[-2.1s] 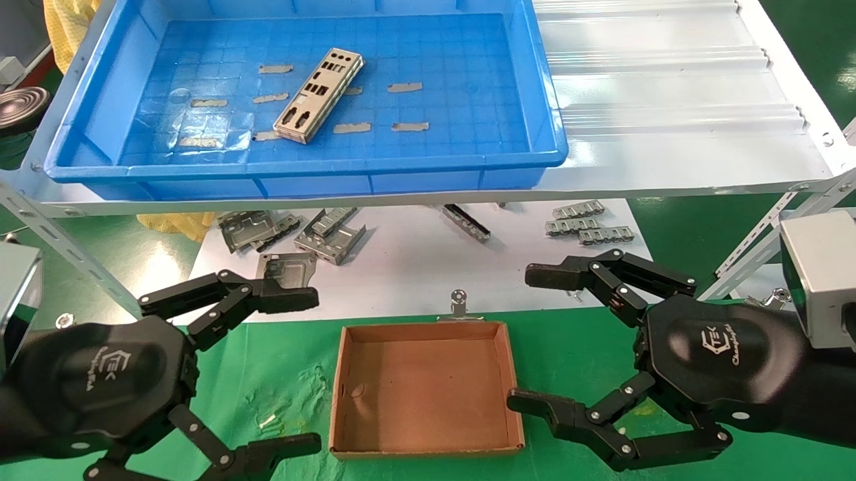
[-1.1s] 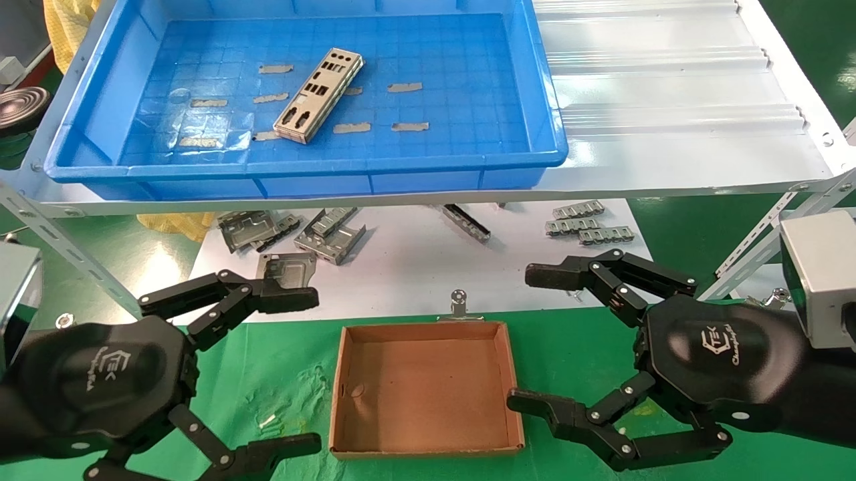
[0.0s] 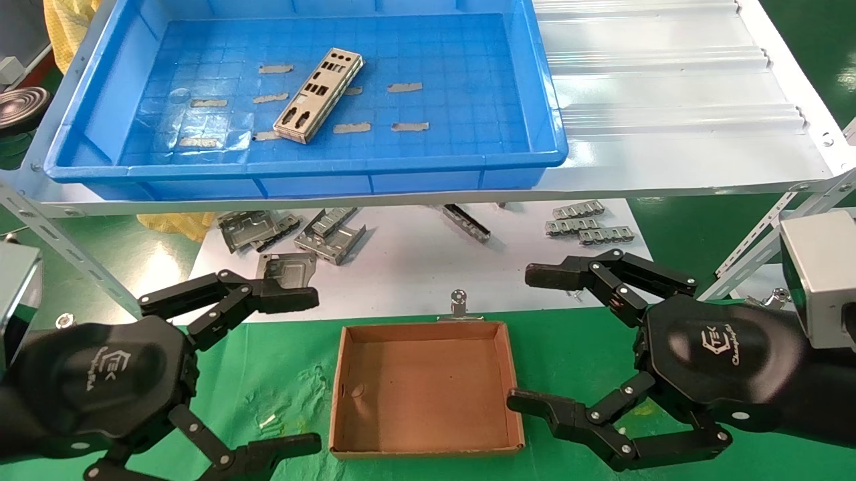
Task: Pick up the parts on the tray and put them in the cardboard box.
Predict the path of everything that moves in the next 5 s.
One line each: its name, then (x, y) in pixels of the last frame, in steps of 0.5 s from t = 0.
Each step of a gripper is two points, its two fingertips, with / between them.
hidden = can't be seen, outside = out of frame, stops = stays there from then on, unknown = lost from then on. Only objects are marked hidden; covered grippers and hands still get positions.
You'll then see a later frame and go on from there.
robot's left gripper: (314, 427)/(311, 310) (314, 427)/(311, 310) (314, 427)/(311, 310) (314, 426)/(311, 309) (325, 281)/(309, 190) (339, 97)/(306, 44) (344, 88)/(306, 49) (346, 83)/(305, 51) (353, 83)/(312, 54) (351, 87)/(317, 62) (353, 85)/(333, 70)
robot's right gripper: (551, 387)/(557, 289) (549, 383)/(554, 292) (539, 366)/(544, 302) (533, 343)/(535, 319) (532, 333)/(533, 328) stops

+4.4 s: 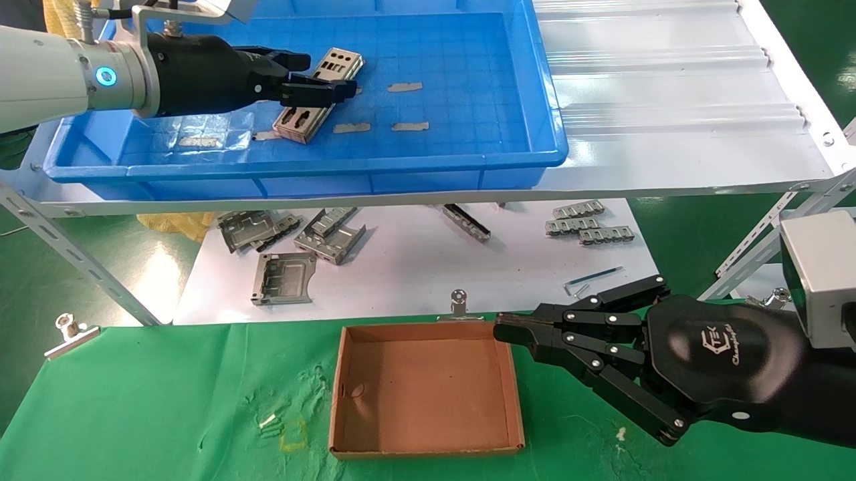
metal I/O shield plate: (318, 94) (323, 99) (319, 87) (310, 57) (324, 115) (373, 300) (404, 383) (415, 371) (421, 376) stops
robot's left gripper: (352, 87)/(315, 61) (352, 85)/(329, 68) (350, 74)/(335, 62) (337, 33)/(322, 21) (351, 95)/(342, 75) (384, 327)/(385, 299) (414, 382)/(415, 358) (432, 382)/(433, 359) (442, 389)/(442, 357) (447, 421)/(442, 360) (439, 420)/(431, 345)
robot's right gripper: (532, 333)/(533, 328) (532, 333)/(533, 328) (532, 335)/(533, 326) (534, 349)/(537, 314) (542, 373)/(548, 297) (550, 386)/(556, 290) stops

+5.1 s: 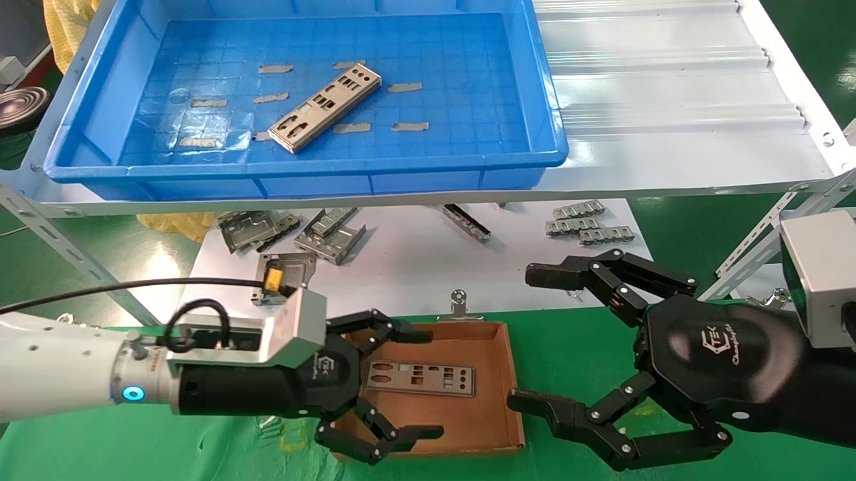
robot's left gripper: (436, 417)/(427, 341) (411, 400)/(400, 320) (376, 395)/(365, 305) (334, 410)/(327, 304) (309, 433)/(307, 312) (311, 430)/(309, 311) stops

